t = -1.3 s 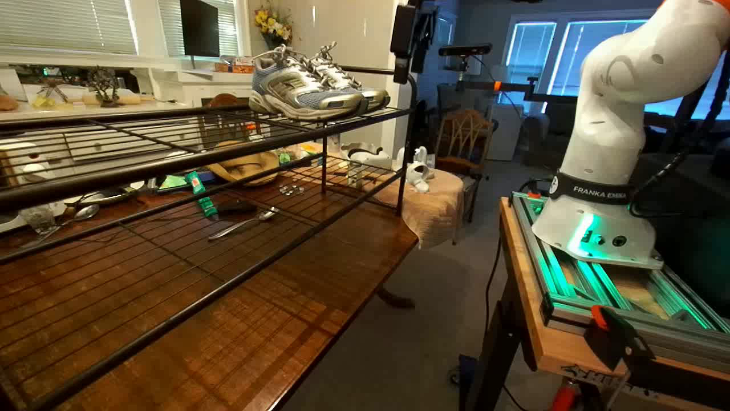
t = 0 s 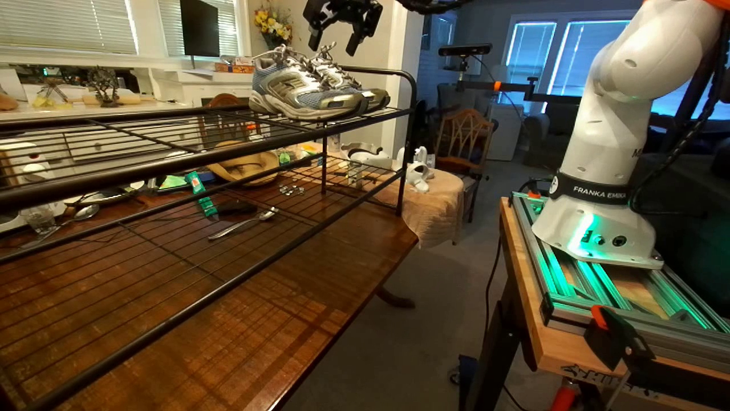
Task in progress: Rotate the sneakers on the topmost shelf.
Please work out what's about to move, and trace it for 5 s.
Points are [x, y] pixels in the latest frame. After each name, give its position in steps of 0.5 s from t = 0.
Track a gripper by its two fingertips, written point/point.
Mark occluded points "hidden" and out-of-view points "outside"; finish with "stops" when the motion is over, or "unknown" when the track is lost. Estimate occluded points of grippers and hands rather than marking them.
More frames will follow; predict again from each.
gray and blue sneaker: [334, 86] [334, 86] [334, 86] [334, 86] [334, 86] [334, 86] [334, 86] [333, 85] [328, 83] [304, 73] [300, 75]
gripper: [347, 53]/[313, 50] [318, 48]/[283, 41] [298, 46]/[266, 42] [291, 36]/[260, 33] [300, 52]/[274, 57] [300, 67]/[275, 70] [297, 76]/[282, 79] [293, 77]/[288, 77] [291, 73]/[286, 74] [278, 59]/[276, 59] [278, 61]/[278, 61]

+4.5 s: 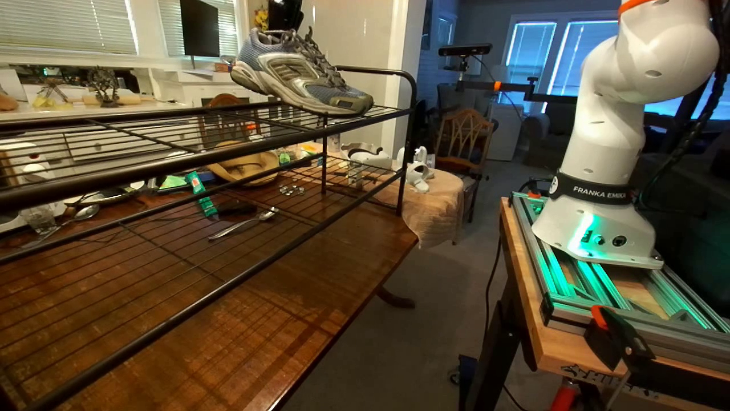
gray and blue sneaker: [300, 78] [304, 80] [310, 84] [309, 76] [310, 75] [316, 77] [321, 78] [327, 80] [328, 83] [328, 87] [327, 90]
gray and blue sneaker: [302, 72] [299, 75] [301, 79] [292, 72] [287, 72] [285, 74] [287, 76] [290, 78] [290, 82] stops
gripper: [278, 58]/[275, 58] [278, 61]/[277, 62] [275, 73]/[278, 74] [278, 64]/[283, 64] [279, 62]/[284, 62] [281, 68]/[288, 68] [286, 71]/[294, 70] [292, 74]/[300, 73] [293, 76]/[301, 76] [282, 74]/[309, 76] [272, 52]/[312, 54]

